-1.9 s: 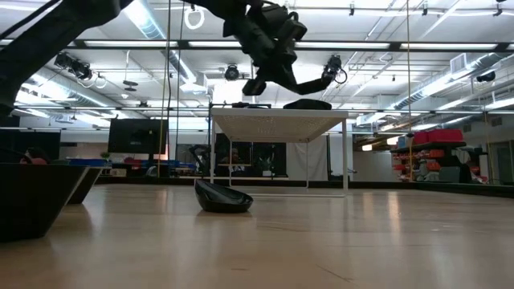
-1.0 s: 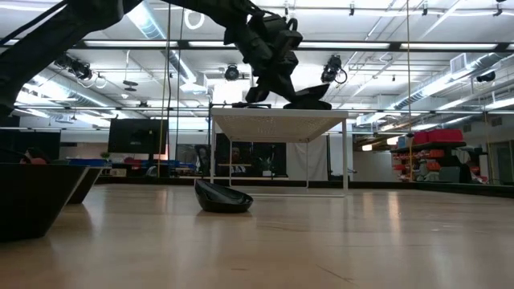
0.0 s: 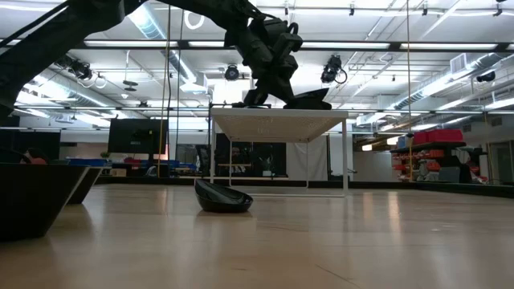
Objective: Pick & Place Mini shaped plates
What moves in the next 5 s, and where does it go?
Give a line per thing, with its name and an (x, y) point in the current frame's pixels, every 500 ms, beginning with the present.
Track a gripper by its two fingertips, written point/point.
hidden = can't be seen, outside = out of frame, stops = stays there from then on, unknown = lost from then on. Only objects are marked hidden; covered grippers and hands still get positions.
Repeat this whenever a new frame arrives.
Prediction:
robot's left gripper: (290, 104)/(291, 103) (288, 107)/(293, 101) (287, 108)/(293, 101) (282, 107)/(290, 98) (261, 83)/(268, 74) (262, 65)/(267, 53) (244, 66)/(249, 53) (190, 77)/(195, 63) (136, 105)/(130, 95) (51, 130)/(46, 121) (30, 152)/(33, 141)

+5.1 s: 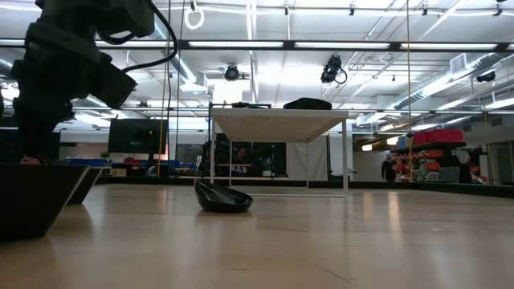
black square mini dish: (61, 185) (61, 185) (61, 185) (61, 185) (62, 185) (68, 180) (106, 144) (201, 65) (247, 61) (271, 74) (296, 88)
robot's left gripper: (35, 155)/(39, 144) (29, 177)/(36, 170) (25, 189)/(30, 186) (25, 188)/(27, 186) (16, 186)/(17, 185) (17, 178)/(18, 178) (64, 140)/(64, 140) (180, 70)/(181, 69) (236, 66)/(236, 66) (275, 68)/(275, 67) (285, 94)/(285, 94)

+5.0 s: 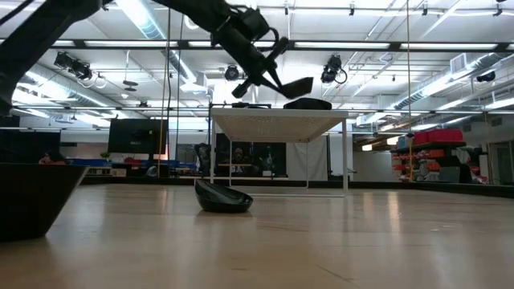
black square mini dish: (296, 88) (293, 102) (292, 104) (291, 109) hidden hidden hidden hidden hidden hidden hidden
robot's left gripper: (285, 94)/(285, 94) (282, 107)/(283, 106) (280, 110)/(280, 109) (277, 112)/(280, 109) (275, 111)/(284, 103) (284, 67)/(293, 55) (257, 65)/(265, 53) (246, 49)/(251, 34) (207, 73)/(213, 57) (160, 123)/(176, 112) (155, 157)/(181, 148)

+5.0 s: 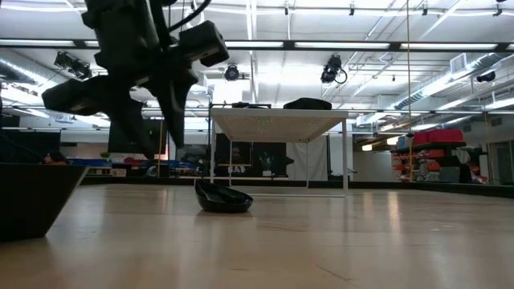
black teardrop mini plate: (222, 198) (222, 198) (224, 199) (226, 199) (228, 199) (227, 197) (217, 155) (205, 102) (213, 81) (236, 81) (251, 88)
robot's left gripper: (155, 157)/(181, 148) (171, 179)/(199, 170) (201, 191)/(229, 182) (194, 199)/(222, 191) (199, 197)/(212, 194) (205, 196)/(208, 195) (201, 182)/(202, 182) (176, 116)/(176, 116) (214, 75)/(214, 75) (236, 73)/(236, 72) (236, 83)/(236, 83)

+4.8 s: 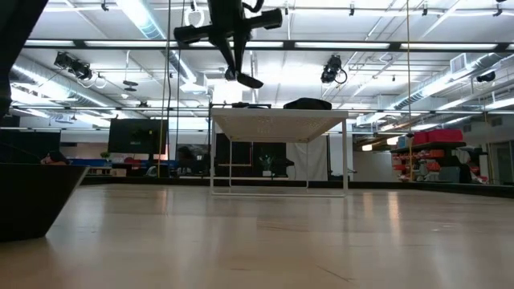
black teardrop mini plate: (249, 80) (255, 99) (261, 105) stops
robot's left gripper: (235, 79)/(236, 79) (244, 98)/(245, 97) (248, 102)/(249, 102) (246, 103)/(253, 101) (241, 88)/(250, 86) (254, 77)/(261, 75) (260, 90)/(261, 89) (259, 100)/(260, 100) (260, 98)/(261, 98) (259, 100)/(260, 100) (258, 102)/(259, 102)

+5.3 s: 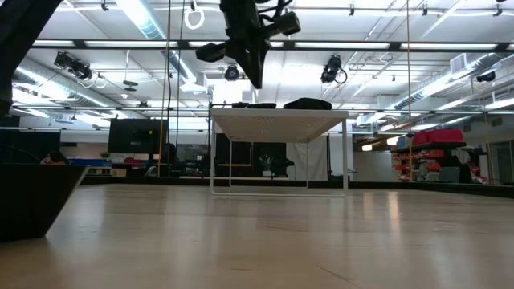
robot's left gripper: (256, 90)/(257, 89) (248, 71)/(250, 70) (239, 61)/(245, 58) (207, 78)/(226, 69) (119, 80)/(130, 67) outside outside outside outside outside outside

